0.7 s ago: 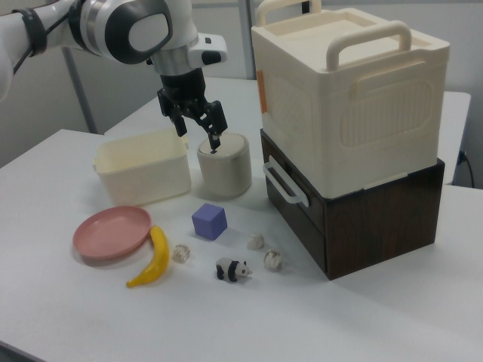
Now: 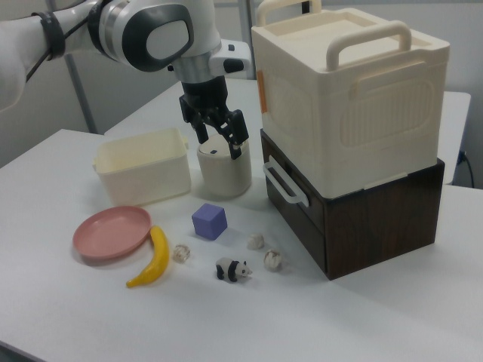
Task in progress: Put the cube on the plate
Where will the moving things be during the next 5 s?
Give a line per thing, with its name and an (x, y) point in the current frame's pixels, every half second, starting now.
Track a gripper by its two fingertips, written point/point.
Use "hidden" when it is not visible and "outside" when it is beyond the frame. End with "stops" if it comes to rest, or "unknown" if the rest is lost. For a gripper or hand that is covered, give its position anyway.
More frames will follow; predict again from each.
gripper: (236, 156)/(206, 143) (239, 164)/(210, 151) (247, 152)/(216, 141) (242, 154)/(211, 143) (211, 158)/(179, 141) (222, 175)/(191, 158) (212, 196)/(182, 183) (212, 211)/(185, 200) (209, 213)/(184, 202) (218, 222)/(194, 211) (217, 224)/(202, 218)

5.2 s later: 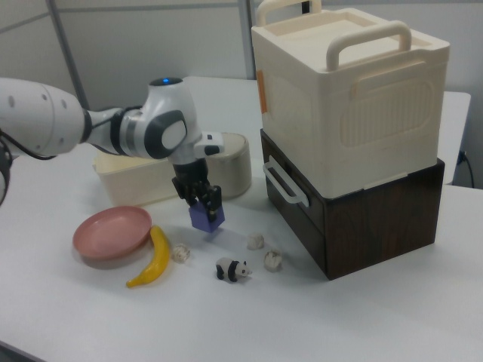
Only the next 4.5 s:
purple cube: (207, 214) (164, 216) (137, 218) (122, 220) (112, 227) (107, 234) stops
gripper: (214, 220)/(198, 214) (174, 213)/(156, 209) (121, 230)/(108, 226) (115, 226)/(112, 217) (116, 229)/(115, 213) (116, 227)/(115, 212) (144, 178)/(129, 165) (183, 148)/(151, 138) (202, 137)/(167, 127) (201, 138)/(166, 129)

